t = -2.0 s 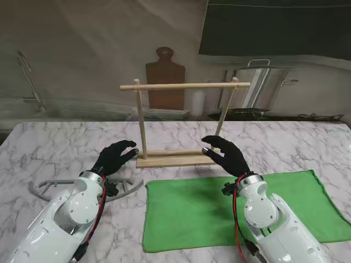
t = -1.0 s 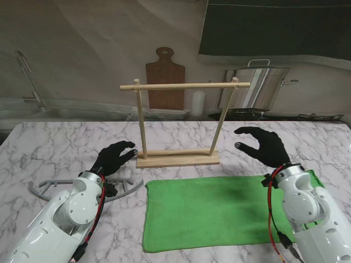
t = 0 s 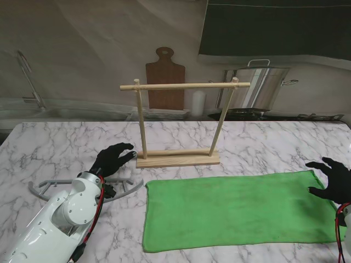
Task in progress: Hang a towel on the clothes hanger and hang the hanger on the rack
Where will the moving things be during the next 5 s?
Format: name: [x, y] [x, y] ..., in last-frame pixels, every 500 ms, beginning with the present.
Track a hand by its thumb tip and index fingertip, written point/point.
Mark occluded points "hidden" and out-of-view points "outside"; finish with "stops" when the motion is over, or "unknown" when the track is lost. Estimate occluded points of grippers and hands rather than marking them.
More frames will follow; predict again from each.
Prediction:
green towel: [241, 210] [241, 210] [241, 210] [239, 209] [235, 209] [230, 210] [220, 211] [203, 212] [197, 212] [194, 213] [192, 213]
left hand: [135, 153]/[133, 147] [135, 153]/[133, 147] [135, 153]/[133, 147] [135, 154]/[133, 147] [135, 154]/[132, 147] [135, 153]/[132, 147] [132, 152]/[129, 146] [128, 151]/[126, 145] stops
right hand: [309, 190]/[306, 164] [317, 204]/[310, 180] [314, 204]/[310, 180] [313, 199]/[307, 188] [305, 192]/[301, 184] [298, 184]/[295, 179] [269, 178]/[266, 174] [228, 178]/[225, 174] [193, 185]/[191, 180] [175, 193]/[173, 188] [164, 202]/[163, 194]

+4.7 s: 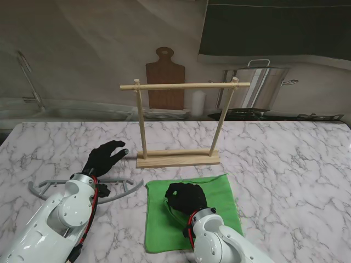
green towel: [193, 213] [192, 213] [191, 214] [191, 214] [191, 214] [191, 214] [191, 214] [190, 213] [188, 212] [187, 212] [199, 206]
left hand: [127, 151]/[124, 144] [128, 151]/[125, 144] [128, 151]/[125, 144] [130, 153]/[128, 146] [134, 158]/[131, 150] [130, 158]/[128, 149] [130, 158]/[128, 149] [130, 158]/[128, 149] [130, 158]/[128, 148] [129, 156]/[126, 147] [129, 157]/[126, 145]
right hand: [168, 201]/[166, 196] [161, 202]/[160, 193] [161, 201]/[160, 189] [184, 194]/[183, 179] [214, 195]/[212, 172] [215, 217]/[210, 183] [216, 225]/[211, 190] [215, 221]/[210, 196] [215, 208]/[210, 200] [214, 205]/[212, 198] [220, 191]/[220, 183]

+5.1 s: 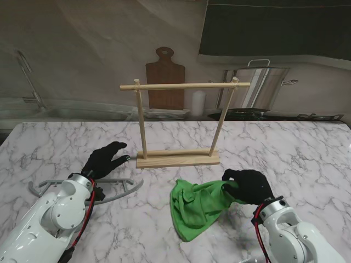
green towel: [203, 204] [237, 168] [242, 177] [245, 175] [247, 173] [247, 175] [245, 176] [242, 177] stops
left hand: [129, 158]/[126, 145] [122, 159]/[119, 147] [114, 164]/[112, 151] [100, 178]/[99, 155] [87, 195]/[89, 162] [82, 202]/[87, 167] [74, 209]/[81, 175] [70, 214]/[76, 180] [70, 213]/[76, 179] [71, 212]/[75, 178] [70, 203]/[76, 178]
right hand: [223, 187]/[223, 179] [251, 153]/[251, 144] [256, 155]/[257, 146] [260, 154]/[261, 145] [263, 154]/[264, 145] [263, 156]/[264, 148] [260, 158]/[261, 150] [256, 159]/[257, 151] stops

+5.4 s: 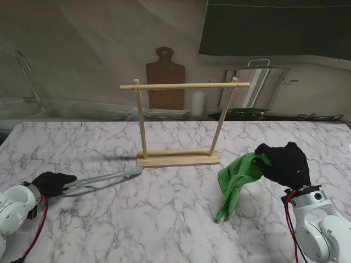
green towel: [239, 179] [240, 179] [243, 178] [242, 182] [236, 188] [227, 187] [224, 179] [225, 170] [229, 163] [229, 162] [226, 162]
gray plastic clothes hanger: [86, 182] [89, 184] [97, 180] [119, 177] [149, 171] [177, 165] [190, 166] [195, 171] [199, 172] [205, 173] [209, 173]
left hand: [67, 189]/[76, 178] [73, 188]/[76, 179] [82, 181]/[85, 173] [104, 177]/[107, 170] [133, 170]/[136, 165] [161, 165]/[164, 162] [174, 167]/[179, 165] [178, 172]/[184, 171] [182, 175]/[188, 173] [188, 175]/[194, 174] [192, 175]/[199, 173]
right hand: [254, 159]/[255, 152] [255, 160]/[256, 152] [258, 160]/[259, 152] [258, 164]/[259, 156] [251, 169]/[252, 160] [242, 167]/[243, 158] [239, 157]/[240, 148] [240, 146]/[242, 138] [245, 137]/[248, 129] [243, 131]/[247, 124] [240, 129]/[244, 122]

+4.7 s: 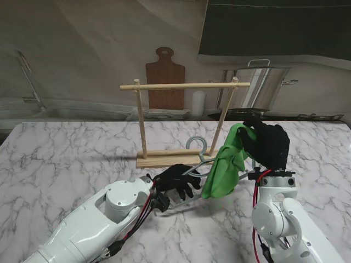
green towel: [227, 163] [225, 161] [225, 161] [230, 162] [230, 166] [217, 173] [206, 182] [213, 178] [209, 184] [208, 181] [210, 167]
gray plastic clothes hanger: [208, 173] [210, 173] [209, 174] [204, 173] [205, 174] [203, 170] [208, 167] [203, 163] [203, 163] [204, 152] [202, 142]
left hand: [192, 175]/[199, 174] [192, 176]/[199, 173] [190, 176]/[196, 173] [186, 176]/[192, 175] [187, 177]/[194, 177] [185, 174]/[192, 174] [189, 168]/[196, 169] [183, 164]/[190, 164] [184, 163]/[190, 164] [185, 155]/[191, 154] [182, 144]/[188, 144]
right hand: [239, 130]/[243, 123] [240, 128]/[245, 121] [245, 131]/[249, 124] [254, 137]/[258, 129] [247, 141]/[251, 133] [228, 153]/[230, 145] [211, 162]/[213, 153] [232, 157]/[234, 147] [218, 160]/[220, 151] [215, 172]/[217, 163] [218, 182]/[220, 173]

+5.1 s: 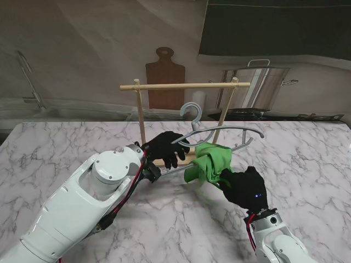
green towel: [210, 164] [211, 174] [208, 178] [209, 177] [200, 185] [200, 201] [200, 200] [199, 198] [199, 198] [201, 202] [202, 204]
gray plastic clothes hanger: [202, 140] [205, 146] [203, 147] [199, 145] [196, 154] [197, 170] [199, 168] [200, 167] stops
left hand: [181, 142]/[188, 142] [184, 148]/[191, 148] [183, 149]/[190, 149] [179, 146]/[185, 146] [176, 153]/[183, 152] [179, 165]/[185, 162] [180, 163]/[186, 160] [181, 162]/[186, 158] [182, 162]/[187, 158] [184, 164]/[191, 155] [185, 164]/[194, 153]
right hand: [218, 183]/[221, 175] [213, 184]/[214, 176] [209, 191]/[213, 172] [217, 187]/[226, 168] [233, 172]/[243, 151] [221, 170]/[225, 139] [206, 174]/[213, 151] [194, 170]/[202, 156] [194, 166]/[203, 157] [198, 166]/[205, 156] [200, 165]/[206, 156]

